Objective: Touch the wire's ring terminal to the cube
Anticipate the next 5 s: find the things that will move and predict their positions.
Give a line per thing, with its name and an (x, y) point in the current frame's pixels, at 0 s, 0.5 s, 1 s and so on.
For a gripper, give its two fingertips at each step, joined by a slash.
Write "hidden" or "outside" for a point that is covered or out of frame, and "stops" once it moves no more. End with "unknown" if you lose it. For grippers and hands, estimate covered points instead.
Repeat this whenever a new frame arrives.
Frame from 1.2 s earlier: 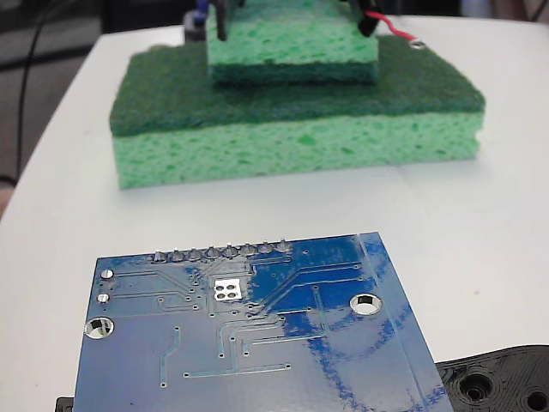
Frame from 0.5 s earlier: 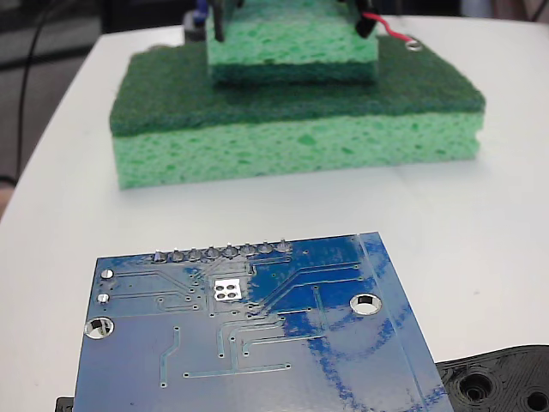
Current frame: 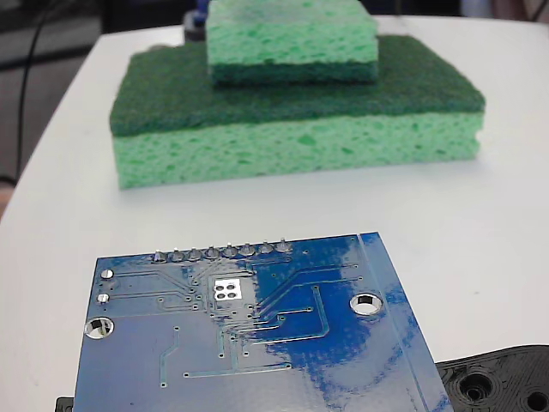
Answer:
black robot gripper: outside outside outside outside (547, 144)/(547, 134) (545, 157)/(547, 146) (539, 159)/(547, 148) outside outside outside outside

